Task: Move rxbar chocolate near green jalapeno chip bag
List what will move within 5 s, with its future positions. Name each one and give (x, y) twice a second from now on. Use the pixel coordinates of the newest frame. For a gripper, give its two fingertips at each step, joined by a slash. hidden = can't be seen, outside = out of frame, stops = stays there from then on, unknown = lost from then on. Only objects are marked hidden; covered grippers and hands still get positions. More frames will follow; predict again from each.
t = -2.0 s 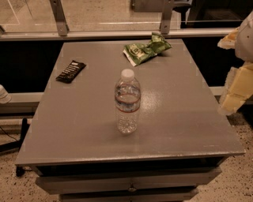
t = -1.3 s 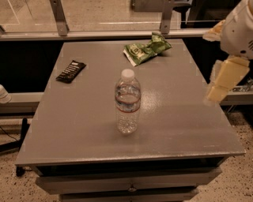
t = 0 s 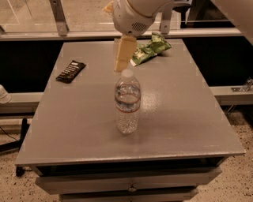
robot gripper with yellow fingers: (118, 72)/(104, 9) (105, 71)/(90, 12) (92, 70)/(76, 14) (81, 70)/(67, 20) (74, 75)/(67, 32) (70, 79)/(68, 42) (69, 82)/(70, 48) (67, 84)/(69, 52) (65, 85)/(69, 56) (64, 85)/(68, 60) (66, 81)/(69, 64)

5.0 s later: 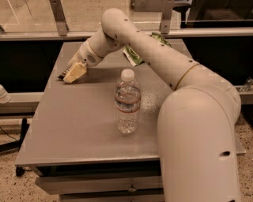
black rxbar chocolate bar: (72, 71) (74, 66) (76, 58) (84, 53) (96, 51) (108, 50) (134, 56) (139, 55) (155, 52) (162, 49) (164, 49)
robot gripper with yellow fingers: (66, 81)/(69, 64) (68, 75)/(71, 57) (71, 67)/(74, 48) (79, 62)/(82, 42) (92, 62)/(95, 40) (104, 61)/(108, 38) (130, 67)/(134, 43) (134, 66)/(138, 43) (150, 64)/(154, 41) (157, 59)/(161, 39) (159, 59)/(164, 40)

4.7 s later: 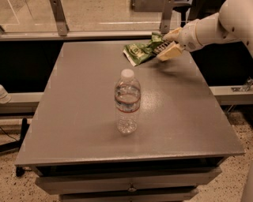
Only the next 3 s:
black rxbar chocolate bar: (165, 47) (164, 50) (164, 52) (162, 52) (161, 57) (161, 62) (161, 62)
robot gripper with yellow fingers: (159, 58)/(164, 38) (158, 60)/(163, 41) (158, 62)/(163, 43) (156, 61)/(162, 43) (158, 64)/(169, 37) (165, 65)/(182, 29) (180, 63)/(196, 24)

